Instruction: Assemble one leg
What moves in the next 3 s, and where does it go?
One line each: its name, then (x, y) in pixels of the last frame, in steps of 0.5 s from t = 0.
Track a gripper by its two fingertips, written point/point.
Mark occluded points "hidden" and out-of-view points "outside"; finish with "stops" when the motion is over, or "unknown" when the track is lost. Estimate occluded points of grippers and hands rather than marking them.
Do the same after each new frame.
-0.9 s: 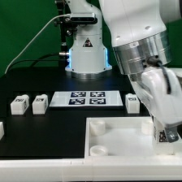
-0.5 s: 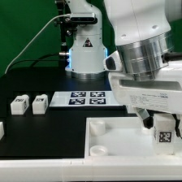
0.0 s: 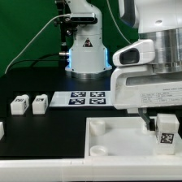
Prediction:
white table leg with tags: (167, 135) (163, 134) (164, 134) (164, 134) (161, 134) stops
gripper: (156, 130)/outside (155, 131)/(179, 131) (159, 128)/(173, 132) (166, 128)/(171, 135) (167, 129)/(165, 136) (167, 125)/(166, 140) (162, 102)/outside

